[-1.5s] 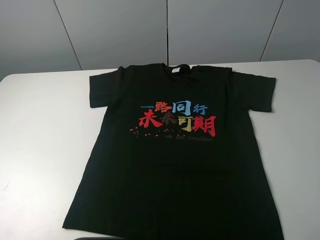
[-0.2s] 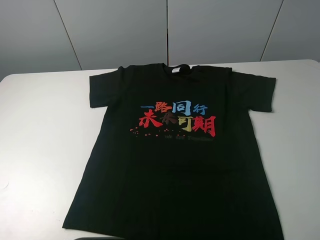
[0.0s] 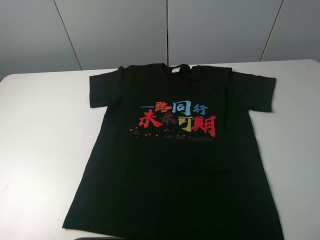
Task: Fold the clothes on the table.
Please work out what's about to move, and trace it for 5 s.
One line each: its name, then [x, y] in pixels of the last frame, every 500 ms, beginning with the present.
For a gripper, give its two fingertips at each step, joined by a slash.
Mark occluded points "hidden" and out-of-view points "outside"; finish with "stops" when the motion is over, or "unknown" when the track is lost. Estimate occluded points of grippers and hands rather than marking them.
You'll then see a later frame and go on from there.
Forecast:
left gripper: outside outside outside outside [51, 54]/[53, 50] [109, 98]/[112, 96] [112, 118]/[116, 116] [110, 130]/[118, 125] [111, 133]/[120, 125] [113, 132]/[120, 125] [116, 129]/[119, 125]
right gripper: outside outside outside outside [297, 78]/[298, 83] [267, 99]/[269, 103] [269, 97]/[270, 102] [266, 101]/[268, 105] [249, 100]/[252, 105] [235, 93]/[239, 98] [235, 94]/[240, 99]

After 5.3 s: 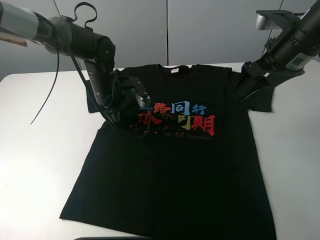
black printed T-shirt: [175, 149] [175, 149] [174, 149] [174, 149] [174, 149] [174, 149] [180, 135] [188, 97] [192, 66] [191, 67] [191, 55]
left gripper: [117, 126]/[119, 124] [118, 124]/[120, 122] [118, 124]/[121, 122] [118, 124]/[121, 122] [118, 124]/[121, 122] [118, 123]/[121, 122] [124, 100]/[126, 99] [131, 60]/[134, 58] [136, 27]/[139, 25] [136, 19]/[139, 17] [137, 13]/[139, 11]
right gripper: [236, 94]/[241, 100] [231, 116]/[235, 121] [230, 126]/[238, 133] [233, 125]/[238, 129] [235, 123]/[239, 126] [235, 122]/[239, 124] [244, 99]/[247, 100] [254, 59]/[257, 61] [260, 29]/[263, 30] [261, 25]/[264, 27] [264, 17]/[267, 19]

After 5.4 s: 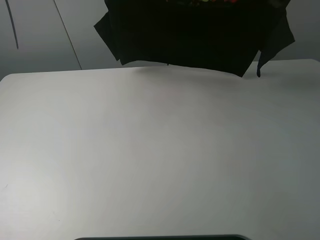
black printed T-shirt: [193, 28] [192, 73] [187, 104] [179, 127] [172, 143] [171, 139] stops
left gripper: outside [119, 29]/[121, 27] [100, 74]/[102, 71] [75, 115]/[78, 112] [63, 141]/[65, 138] [79, 124]/[82, 121] [103, 123]/[105, 120] [103, 118]/[111, 111] [94, 110]/[111, 105] [81, 112]/[102, 115] [68, 123]/[93, 125]
right gripper: [270, 4]/[274, 7] [285, 53]/[288, 57] [280, 97]/[283, 101] [277, 133]/[280, 137] [274, 155]/[277, 159] [264, 127]/[266, 131] [248, 130]/[251, 133] [237, 125]/[246, 130] [230, 119]/[247, 125] [228, 123]/[254, 124] [230, 132]/[266, 132]

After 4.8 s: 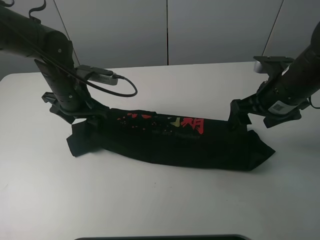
black printed T-shirt: [169, 140] [169, 140] [169, 140] [169, 140] [169, 140] [162, 140] [159, 140] [159, 140] [182, 142] [204, 138] [204, 130]
left gripper: [71, 123]/[97, 125] [62, 123]/[87, 125] [66, 124]/[90, 126] [67, 125]/[92, 127] [68, 124]/[92, 127] [68, 124]/[93, 126] [68, 123]/[93, 126] [70, 123]/[94, 126] [69, 120]/[96, 125] stops
right gripper: [230, 129]/[267, 127] [230, 136]/[266, 139] [230, 142]/[266, 145] [231, 144]/[266, 148] [231, 144]/[262, 148] [226, 142]/[246, 147] [227, 141]/[235, 145] [227, 142]/[234, 145] [250, 140]/[255, 141] [267, 120]/[272, 122] [252, 93]/[257, 95]

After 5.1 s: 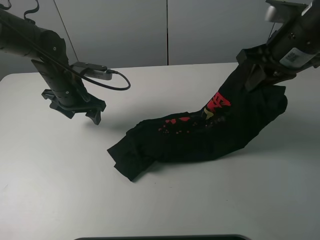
black printed T-shirt: [202, 127] [177, 126] [160, 131] [153, 136] [151, 137] stops
left gripper: [70, 118]/[98, 124] [71, 118]/[98, 124] [71, 118]/[98, 124] [72, 118]/[98, 124] [72, 118]/[98, 124] [67, 108]/[94, 114] [55, 86]/[85, 92] [20, 105]/[46, 111] [0, 125]/[2, 131] outside outside
right gripper: [246, 86]/[250, 89] [202, 79]/[206, 83] [165, 96]/[170, 100] [137, 111]/[149, 119] [128, 109]/[152, 116] [160, 107]/[187, 109] [217, 102]/[243, 106] [265, 108]/[270, 116] outside outside outside

